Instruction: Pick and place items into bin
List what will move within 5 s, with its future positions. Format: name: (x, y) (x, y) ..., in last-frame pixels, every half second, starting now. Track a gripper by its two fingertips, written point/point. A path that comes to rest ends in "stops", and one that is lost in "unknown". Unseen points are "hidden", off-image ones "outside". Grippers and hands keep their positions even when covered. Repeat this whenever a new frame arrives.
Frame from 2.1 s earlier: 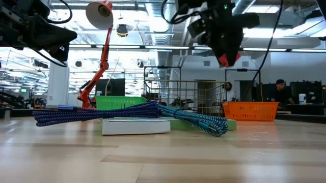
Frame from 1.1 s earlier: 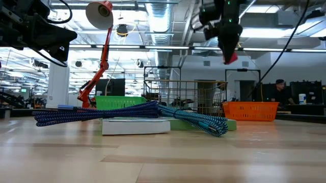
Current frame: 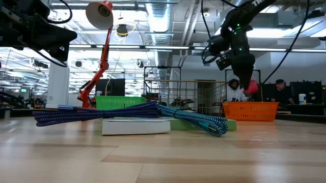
robot's left gripper: (75, 34)/(75, 34) (75, 34)/(75, 34) (75, 34)/(75, 34) (75, 34)/(75, 34) (75, 34)/(75, 34) (75, 34)/(75, 34) (82, 35)/(82, 35) (85, 30)/(85, 30) (88, 31)/(87, 26) (106, 28)/(104, 20) (106, 58)/(104, 50)
robot's right gripper: (246, 90)/(245, 91) (245, 90)/(245, 90) (250, 83)/(249, 85) (249, 70)/(246, 74) (252, 90)/(252, 93) (263, 103)/(261, 104) (268, 114)/(265, 113) (266, 121)/(265, 119) (267, 128)/(266, 125) (273, 126)/(271, 123) (293, 125)/(289, 123)

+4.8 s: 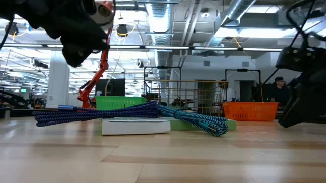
dark blue braided cable: (96, 114) (96, 114) (96, 114) (96, 114) (93, 115) (91, 117) (94, 116) (135, 67) (156, 51) (168, 45) (177, 42)
robot's left gripper: (110, 44)/(109, 36) (97, 79)/(95, 73) (95, 103)/(92, 99) (92, 105)/(90, 100) (87, 109)/(84, 104) (79, 135)/(74, 133) (82, 137)/(79, 137) (115, 88)/(114, 88) (157, 22)/(158, 22) (165, 41)/(165, 41) (170, 48)/(170, 48)
robot's right gripper: (284, 127)/(281, 125) (291, 123)/(287, 121) (284, 124)/(281, 121) (284, 125)/(281, 122) (281, 125)/(279, 121) (281, 125)/(279, 122) (281, 125)/(279, 121) (281, 125)/(279, 121) (280, 125)/(278, 121) (281, 125)/(278, 121) (277, 125)/(275, 121)

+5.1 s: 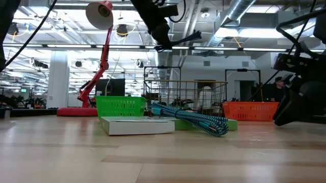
dark blue braided cable: (177, 42) (180, 42) (166, 106) stops
robot's left gripper: (170, 48)/(170, 48) (171, 46)/(172, 47) (173, 43)/(174, 44) (170, 47)/(171, 47) (159, 26)/(160, 24) outside outside outside outside outside outside
robot's right gripper: (276, 125)/(275, 121) (276, 125)/(274, 121) (276, 125)/(275, 121) (271, 122)/(270, 120) (227, 67)/(225, 72) (193, 49)/(194, 62) (162, 67)/(168, 75) (161, 69)/(168, 76) (160, 76)/(168, 81) (160, 76)/(168, 81) (165, 70)/(170, 73)

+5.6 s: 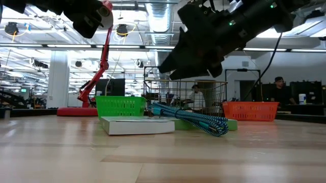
teal braided cable: (190, 119) (190, 119) (191, 118) (192, 119) (199, 118) (203, 91) (199, 58) (183, 76) (174, 105) (173, 112) (173, 112)
green Acer box: (200, 124) (200, 124) (200, 124) (202, 124) (205, 123) stops
robot's left gripper: (102, 1)/outside (102, 1)/outside (101, 3)/outside (108, 9)/(102, 1) (109, 11)/(105, 3) stops
robot's right gripper: (160, 71)/(170, 78) (158, 70)/(169, 79) (152, 92)/(163, 96) (142, 116)/(155, 115) (149, 113)/(156, 112) (156, 88)/(158, 88) (168, 39)/(168, 39) (171, 46)/(172, 46) (170, 60)/(174, 59) (199, 67)/(199, 68) (219, 49)/(219, 51)

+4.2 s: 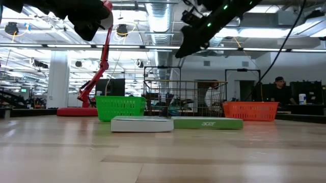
flat white box: (142, 124) (142, 124) (142, 124) (142, 124) (142, 124) (142, 124) (147, 125) (143, 127) (136, 127) stops
robot's left gripper: (109, 11)/(105, 3) (109, 11)/(105, 3) (114, 12)/(111, 4) (129, 45)/(126, 35) (147, 92)/(147, 90) (131, 104)/(130, 105) (120, 129)/(118, 132) (103, 134)/(100, 137) (97, 133)/(95, 137) (102, 130)/(100, 133) (121, 107)/(119, 109)
robot's right gripper: (175, 57)/(179, 57) (203, 63)/(203, 65) (230, 49)/(230, 51) (258, 52)/(257, 53) (271, 52)/(270, 53) stops

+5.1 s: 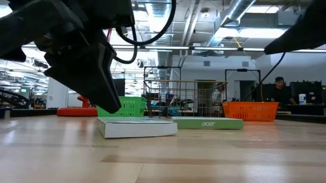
flat white box: (137, 128) (137, 128) (137, 128) (137, 128) (137, 126) (137, 124) (138, 124) (140, 123) stops
robot's left gripper: (121, 107)/(119, 109) (139, 67)/(137, 66) (135, 59)/(133, 58) (141, 56)/(140, 54) (141, 56)/(140, 53) (141, 56)/(140, 53) (107, 70)/(100, 66) (88, 80)/(79, 79) (73, 103)/(64, 106) (84, 105)/(76, 110) (90, 129)/(77, 140)
robot's right gripper: (264, 51)/(263, 53) (224, 63)/(223, 63) (211, 60)/(211, 60) (185, 94)/(185, 94) (166, 121)/(166, 121) (171, 131)/(171, 131) (174, 136)/(174, 136) (176, 138)/(176, 138) (179, 139)/(179, 139) stops

